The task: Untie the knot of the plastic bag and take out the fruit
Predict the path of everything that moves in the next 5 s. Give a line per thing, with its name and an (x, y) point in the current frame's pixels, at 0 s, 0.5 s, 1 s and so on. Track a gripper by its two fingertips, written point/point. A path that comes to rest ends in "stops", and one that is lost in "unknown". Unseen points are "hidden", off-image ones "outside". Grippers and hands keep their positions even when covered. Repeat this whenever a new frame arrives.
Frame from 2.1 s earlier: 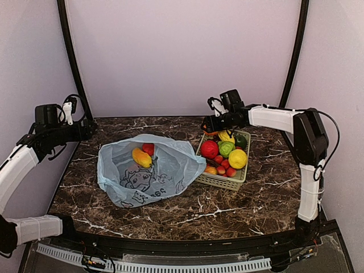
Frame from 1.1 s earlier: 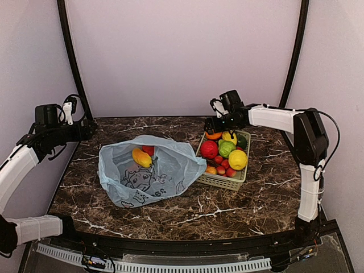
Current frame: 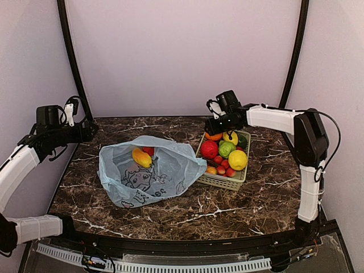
yellow-orange mango: (142, 158) (142, 158) (142, 158) (142, 158) (142, 158) (142, 158) (142, 158) (139, 160) (140, 161) (139, 163) (139, 164)
robot's left gripper: (82, 129)/(98, 127) (87, 131)/(102, 130) (96, 128)/(109, 127) (105, 128)/(116, 127) (124, 134)/(133, 133) (138, 143)/(145, 141) (139, 147)/(146, 146) (143, 151)/(148, 149) (143, 150)/(148, 149) (143, 149)/(149, 147) (136, 137)/(145, 137)
robot's right gripper: (206, 130)/(217, 127) (203, 118)/(218, 114) (173, 150)/(181, 138) (146, 186)/(150, 175) (148, 188)/(152, 179) (145, 168)/(152, 159) (139, 164)/(147, 155) (139, 165)/(148, 155) (138, 163)/(144, 156) (143, 163)/(147, 158) (152, 168)/(156, 164)

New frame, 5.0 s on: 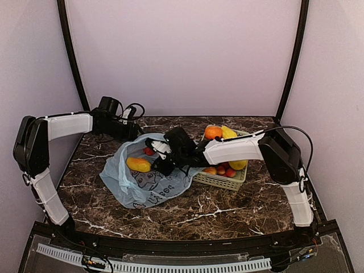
yellow-orange mango: (139, 164) (139, 164) (139, 164) (138, 164) (142, 162) (142, 160) (141, 160) (141, 159) (152, 162) (166, 165) (196, 146)
robot's left gripper: (136, 137)/(145, 137) (123, 121)/(136, 122) (116, 124)/(130, 126) (119, 137)/(133, 133) (129, 146)/(141, 142) (140, 155)/(143, 154) (141, 151)/(143, 150) (127, 141)/(139, 139) (107, 152)/(122, 148) (103, 161)/(119, 158) (90, 129)/(106, 126)
robot's right gripper: (152, 168)/(156, 164) (157, 171)/(161, 167) (160, 171)/(167, 164) (144, 167)/(157, 157) (141, 168)/(155, 158) (137, 172)/(149, 162) (140, 173)/(148, 166) (144, 165)/(152, 158) (154, 169)/(162, 162) (168, 175)/(177, 168) (199, 148)/(210, 142)

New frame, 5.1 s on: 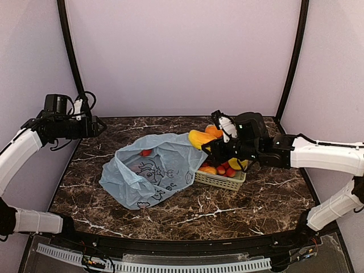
light blue plastic bag: (151, 169) (151, 169) (151, 169) (151, 169) (151, 169) (151, 169) (151, 169) (151, 170) (151, 170) (153, 181) (156, 192)
yellow-orange mango: (202, 140) (219, 153) (219, 162) (216, 162) (216, 161) hidden hidden hidden hidden hidden (217, 160)
red apple: (146, 150) (146, 150) (146, 150) (146, 150) (146, 150) (146, 150) (146, 150) (146, 150) (146, 150) (147, 164) (148, 179)
robot's left gripper: (90, 130)/(106, 127) (94, 141)/(110, 142) (93, 141)/(109, 143) (94, 141)/(110, 143) (97, 142)/(112, 143) (102, 137)/(115, 136) (121, 131)/(132, 128) (132, 133)/(144, 131) (139, 138)/(152, 137) (146, 150)/(155, 151) (145, 162)/(154, 162)
robot's right gripper: (203, 147)/(215, 142) (222, 159)/(234, 155) (219, 167)/(231, 163) (212, 165)/(223, 161) (209, 164)/(226, 158) (211, 153)/(229, 147) (180, 164)/(193, 155) (156, 169)/(167, 161) (154, 170)/(167, 162) (157, 174)/(170, 166) (162, 180)/(173, 173)

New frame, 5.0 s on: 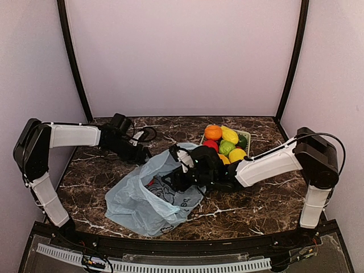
light blue plastic bag: (156, 192) (155, 193) (154, 193) (157, 193) (158, 193) (149, 183) (144, 181) (143, 181) (146, 181) (147, 182) (151, 184)
red apple: (148, 180) hidden hidden hidden hidden hidden (130, 181) (130, 175) hidden hidden hidden
robot's left gripper: (145, 162)/(154, 162) (139, 158)/(152, 158) (141, 170)/(145, 170) (146, 175)/(147, 175) (149, 172)/(149, 172) (129, 155)/(130, 155) (127, 155)/(134, 152) (107, 164)/(122, 159) (119, 173)/(126, 169) (130, 175)/(133, 173) (139, 177)/(141, 176)
robot's right gripper: (162, 180)/(173, 173) (153, 186)/(162, 179) (146, 186)/(155, 179) (143, 186)/(154, 178) (147, 185)/(150, 183) (170, 181)/(172, 179) (174, 178)/(180, 175) (150, 183)/(158, 174) (137, 185)/(146, 174) (136, 190)/(145, 178) (134, 190)/(140, 180)

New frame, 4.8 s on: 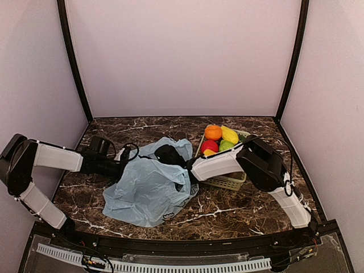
light blue plastic bag: (151, 184) (151, 184) (150, 182) (152, 182) (152, 181) (152, 181) (152, 181) (151, 181) (150, 180) (148, 175) (147, 172)
red apple: hidden hidden (175, 168) (204, 155) (233, 121) (229, 126) (225, 134) stops
robot's left gripper: (138, 178)/(140, 177) (136, 172)/(136, 172) (121, 162)/(122, 162) (106, 146)/(114, 144) (99, 136)/(111, 137) (113, 157)/(121, 159) (116, 171)/(124, 170) (116, 176)/(124, 175) (123, 178)/(125, 177) (124, 168)/(124, 168) (124, 166)/(124, 166)
robot's right gripper: (134, 190)/(141, 178) (140, 189)/(146, 180) (166, 176)/(173, 167) (196, 156)/(206, 149) (227, 117)/(239, 115) (221, 125)/(232, 124) (215, 131)/(227, 129) (213, 129)/(229, 125) (218, 125)/(235, 121) (200, 135)/(215, 127) (175, 141)/(188, 130)

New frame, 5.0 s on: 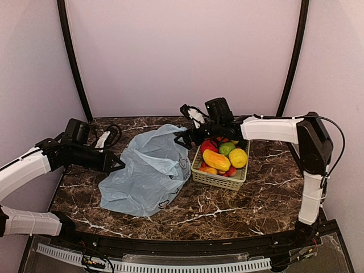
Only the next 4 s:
light blue plastic bag: (147, 172) (146, 171) (150, 155) (151, 153) (151, 150) (153, 152) (155, 155) stops
robot's left gripper: (124, 166)/(124, 166) (124, 166)/(124, 166) (122, 137)/(122, 137) (120, 127)/(131, 128) (91, 120)/(107, 117) (75, 134)/(91, 127) (64, 143)/(81, 135) (71, 144)/(89, 142) (74, 147)/(92, 145)
robot's right gripper: (175, 141)/(188, 130) (176, 136)/(179, 132) (178, 127)/(178, 126) (172, 163)/(175, 160) (178, 145)/(195, 134) (229, 112)/(248, 111) (262, 128)/(281, 130) (267, 139)/(287, 136) (269, 139)/(289, 137)

